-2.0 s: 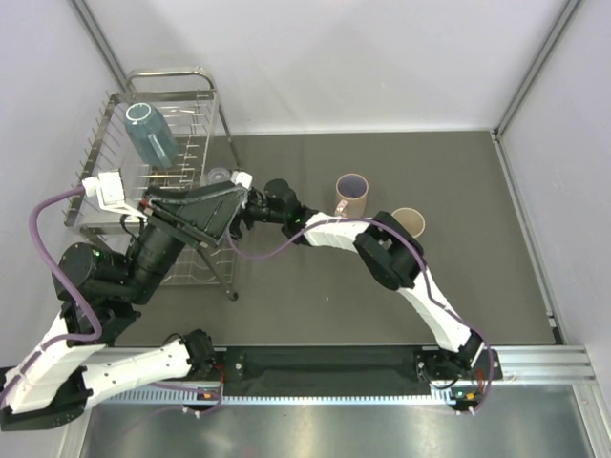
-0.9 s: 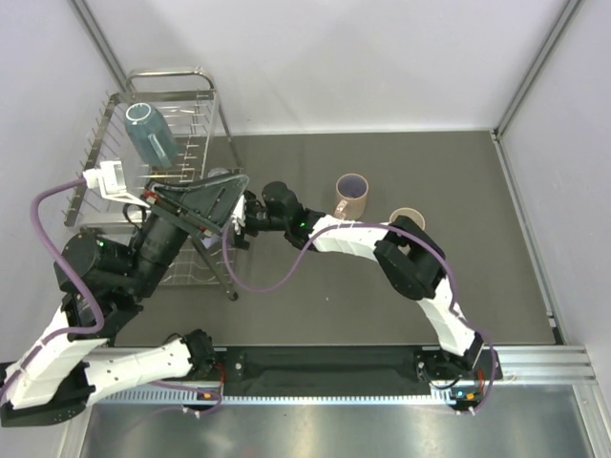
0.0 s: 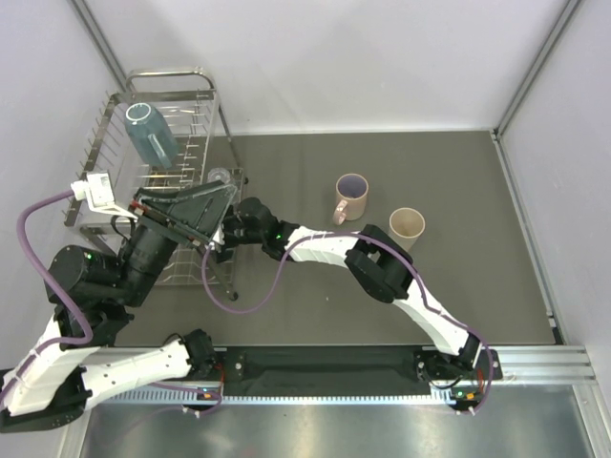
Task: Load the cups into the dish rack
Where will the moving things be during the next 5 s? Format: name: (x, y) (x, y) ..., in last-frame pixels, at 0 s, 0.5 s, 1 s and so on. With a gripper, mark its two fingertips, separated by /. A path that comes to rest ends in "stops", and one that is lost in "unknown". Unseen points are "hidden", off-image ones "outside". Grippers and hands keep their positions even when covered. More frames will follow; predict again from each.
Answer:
lavender cup: (210, 226) hidden hidden hidden hidden hidden hidden hidden (221, 215) stops
robot's left gripper: (224, 181)/(236, 184) (223, 182)/(236, 185) (226, 184)/(239, 186) (230, 185)/(243, 187) (235, 184)/(248, 185) (236, 185)/(248, 185) (238, 185)/(250, 185) (241, 185)/(254, 185) (261, 175)/(280, 175) (322, 167)/(356, 167) (358, 190)/(387, 195)
robot's right gripper: (204, 250)/(202, 219) (200, 244)/(198, 221) (198, 239)/(201, 218) (201, 226)/(208, 206) (208, 221)/(217, 203) (213, 220)/(223, 203) (213, 222)/(225, 202) (212, 224)/(227, 197) (237, 226)/(256, 200) (350, 226)/(381, 221) (426, 250)/(448, 268)

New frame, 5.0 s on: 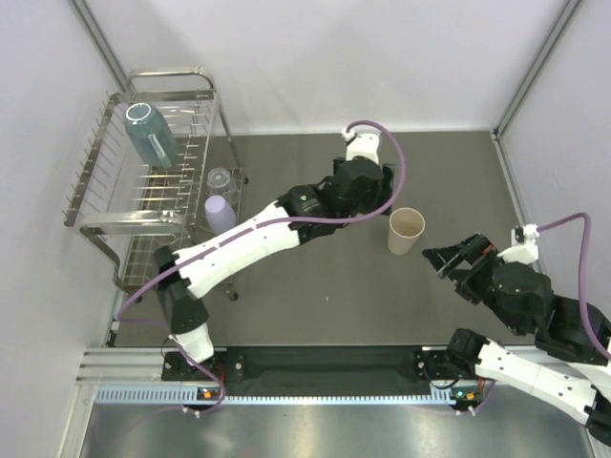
beige tumbler: (406, 230) (406, 230) (406, 230) (394, 218) (366, 178) (355, 165) (338, 160) (331, 168) (322, 166) (319, 170) (328, 167)
robot's left gripper: (358, 191)/(387, 195) (373, 218)/(398, 223) (382, 219)/(400, 222) (387, 220)/(388, 220) (356, 170)/(356, 170) (328, 158)/(328, 158) (305, 152)/(306, 152) (300, 160)/(300, 160) (289, 160)/(289, 160) (288, 164)/(289, 165) (276, 175)/(308, 184)
robot's right gripper: (426, 250)/(448, 268) (454, 262)/(473, 284) (463, 265)/(478, 286) (460, 268)/(477, 285) (430, 230)/(432, 255) (373, 190)/(357, 225) (382, 163)/(353, 195) (361, 146)/(332, 176) (342, 144)/(321, 170) (328, 138)/(317, 163) (339, 135)/(334, 155)

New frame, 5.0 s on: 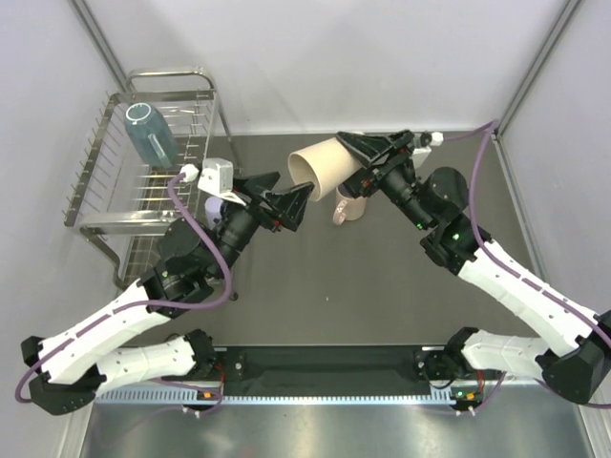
beige tumbler: (328, 165) (315, 194) (275, 230) (233, 227) (217, 231) (213, 241) (212, 247) (210, 248) (218, 253) (227, 257) (227, 257)
lavender cup: (221, 215) (221, 215) (221, 215) (221, 215) (221, 215) (221, 215) (221, 215) (221, 215) (227, 216) (234, 219) (235, 219)
teal mug: (152, 135) (152, 135) (152, 135) (152, 135) (152, 135) (152, 135) (152, 135) (152, 135) (159, 139) (164, 143) (165, 144)
two-tier metal dish rack: (158, 186) (158, 186) (158, 186) (158, 186) (158, 186) (158, 186) (158, 186) (158, 186) (167, 189) (174, 192) (174, 192)
robot's left gripper: (278, 174)/(309, 183) (215, 174)/(241, 180) (199, 167)/(220, 172) (195, 177)/(213, 184) (186, 180)/(201, 187) (187, 180)/(201, 187) (189, 183)/(205, 190) (190, 185)/(204, 190) (190, 178)/(204, 178) (206, 174)/(223, 170) (213, 173)/(232, 168)
robot's right gripper: (338, 135)/(331, 156) (329, 165)/(346, 160) (261, 228)/(275, 208) (216, 229)/(228, 208) (196, 235)/(207, 213) (193, 246)/(204, 225) (193, 251)/(204, 231) (188, 257)/(204, 230) (199, 255)/(218, 228) (210, 250)/(229, 227) (217, 236)/(233, 219)

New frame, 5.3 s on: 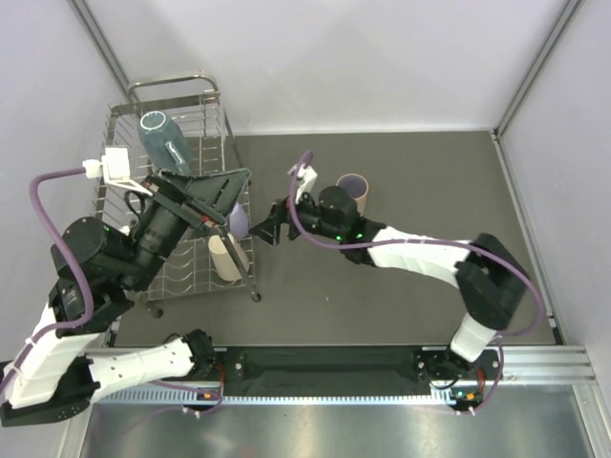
beige tumbler: (228, 257) (228, 257) (228, 257) (220, 263) stops
pink mug: (351, 198) (351, 198) (351, 198) (351, 198) (351, 198) (351, 198) (351, 198) (356, 198) (366, 156) (380, 124) (373, 139)
robot's left gripper: (229, 175)/(250, 169) (249, 172)/(273, 165) (250, 167)/(277, 162) (243, 167)/(268, 161) (271, 166)/(300, 162) (273, 168)/(300, 166) (281, 167)/(315, 164) (286, 165)/(319, 162) (300, 164)/(323, 157) (332, 182)/(349, 174) (354, 182)/(372, 173)
robot's right gripper: (250, 230)/(270, 216) (263, 252)/(283, 243) (240, 253)/(259, 246) (215, 258)/(234, 249) (287, 224)/(317, 220) (356, 184)/(376, 190) (357, 195)/(371, 198) (369, 201)/(371, 201) (373, 152)/(374, 153) (384, 117)/(384, 117) (371, 131)/(371, 131)

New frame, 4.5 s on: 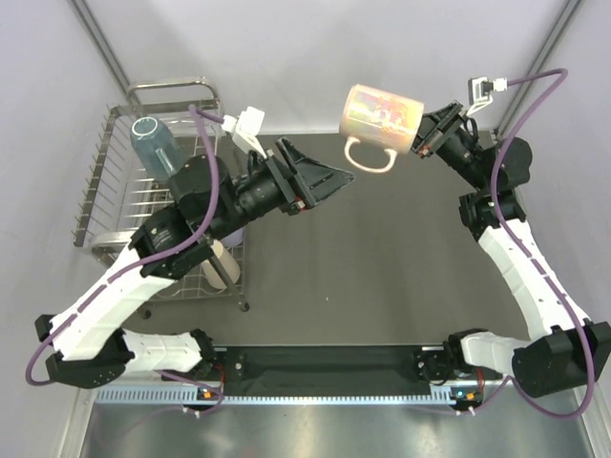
pink mug: (381, 123) (372, 140) (361, 143) (304, 141) (193, 130) (129, 149) (124, 159) (176, 153) (220, 138) (204, 132) (179, 128)
robot's left gripper: (335, 182)/(352, 175) (355, 181)/(372, 172) (366, 178)/(370, 175) (304, 173)/(311, 171) (207, 161)/(214, 158) (141, 183)/(147, 178) (141, 192)/(149, 188) (179, 186)/(189, 184) (212, 171)/(222, 171) (209, 149)/(219, 147) (178, 163)/(188, 160)
robot's right gripper: (384, 117)/(384, 117) (370, 133)/(370, 133) (359, 138)/(359, 138) (362, 154)/(374, 155) (364, 168)/(385, 169) (357, 173)/(379, 175) (356, 176)/(377, 179) (355, 183)/(377, 188) (356, 191)/(377, 195) (361, 196)/(382, 200) (354, 198)/(376, 203)

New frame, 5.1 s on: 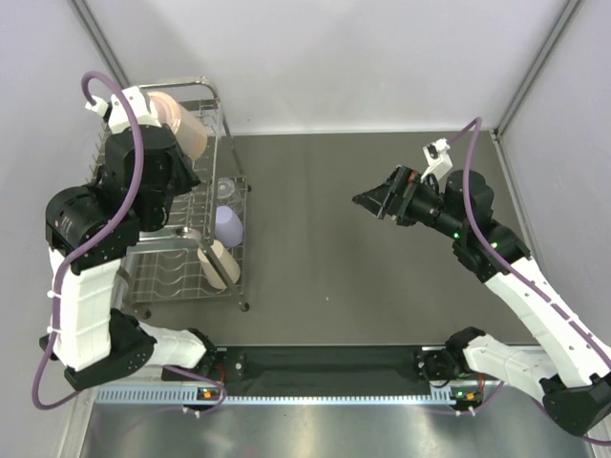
pink mug: (176, 127) (168, 138) (165, 150) (168, 153) stops
robot's left gripper: (175, 164)/(184, 160) (170, 169)/(179, 166) (165, 182)/(174, 179) (169, 180)/(178, 178) (170, 184)/(179, 182) (157, 181)/(181, 174) (161, 162)/(184, 153) (225, 129)/(237, 124) (328, 174)/(345, 175) (319, 234)/(342, 239) (298, 260)/(324, 269)
robot's right gripper: (354, 198)/(376, 203) (353, 198)/(374, 204) (352, 201)/(374, 206) (349, 202)/(371, 208) (348, 203)/(370, 209) (348, 203)/(370, 208) (348, 203)/(370, 208) (358, 211)/(381, 217) (374, 229)/(402, 236) (387, 246)/(417, 253) (386, 260)/(411, 264)

